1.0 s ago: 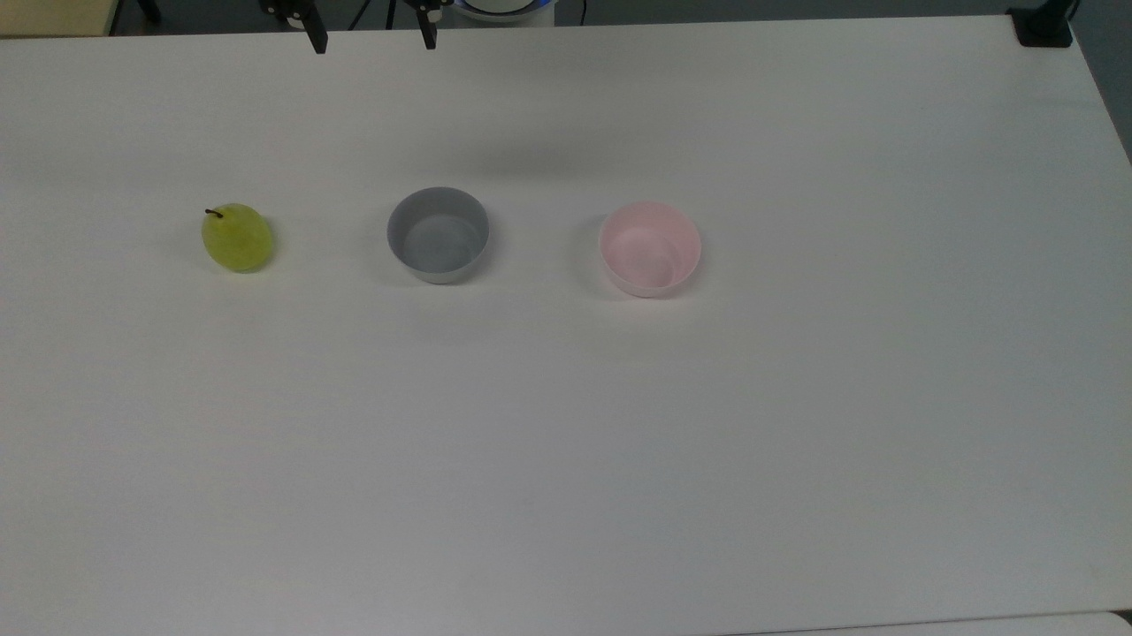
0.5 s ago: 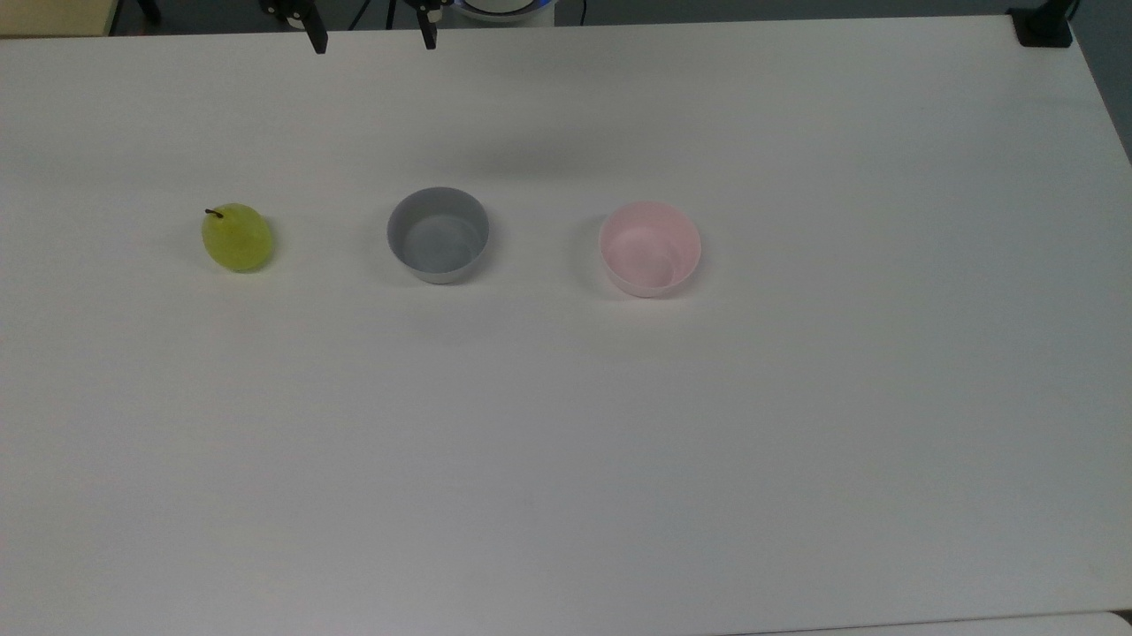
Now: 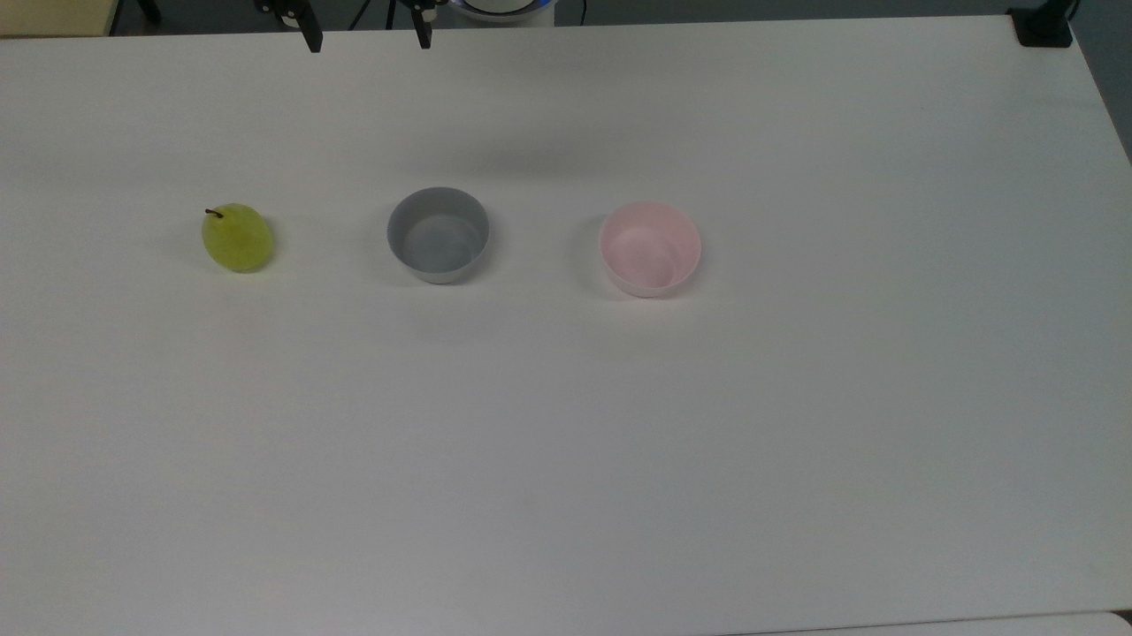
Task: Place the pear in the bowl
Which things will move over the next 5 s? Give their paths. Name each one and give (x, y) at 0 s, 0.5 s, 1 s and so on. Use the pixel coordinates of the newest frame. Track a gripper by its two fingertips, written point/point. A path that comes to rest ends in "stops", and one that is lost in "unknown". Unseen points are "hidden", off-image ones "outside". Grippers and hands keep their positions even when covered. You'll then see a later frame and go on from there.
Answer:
green pear: (237, 238) (237, 238) (237, 238) (237, 238) (237, 238) (237, 238) (235, 238) (233, 235) (223, 203) (269, 134) (399, 105)
gripper: (323, 51)/(426, 54) (255, 50)/(361, 38) (153, 110)/(257, 107) (175, 178)/(265, 173) (191, 209)/(275, 206) (187, 222)/(268, 221) (207, 238)/(271, 239) (209, 239)/(269, 239) (193, 205)/(257, 205) (210, 126)/(284, 126) (368, 117)/(446, 113)

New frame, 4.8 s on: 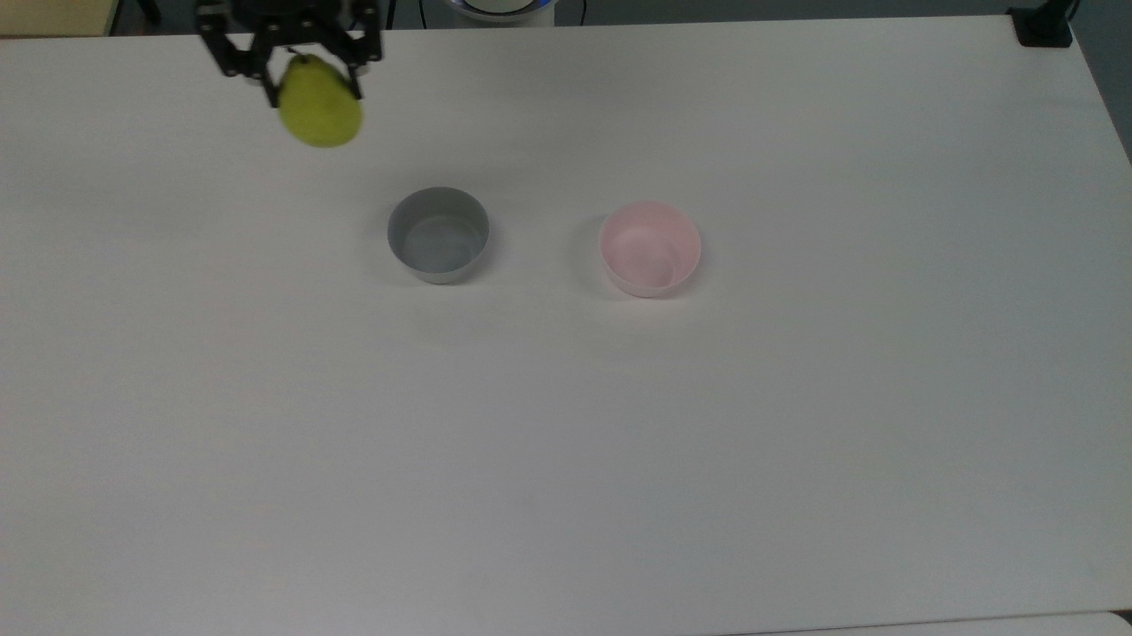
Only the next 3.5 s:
green pear: (318, 101) (508, 111) (581, 178) (625, 227) (630, 243) stops
gripper: (279, 107)/(356, 104) (475, 132)/(552, 122) (593, 206)/(661, 194) (615, 274)/(678, 262) (623, 285)/(683, 276) (616, 283)/(694, 274) (572, 205)/(665, 205) (422, 96)/(524, 114)

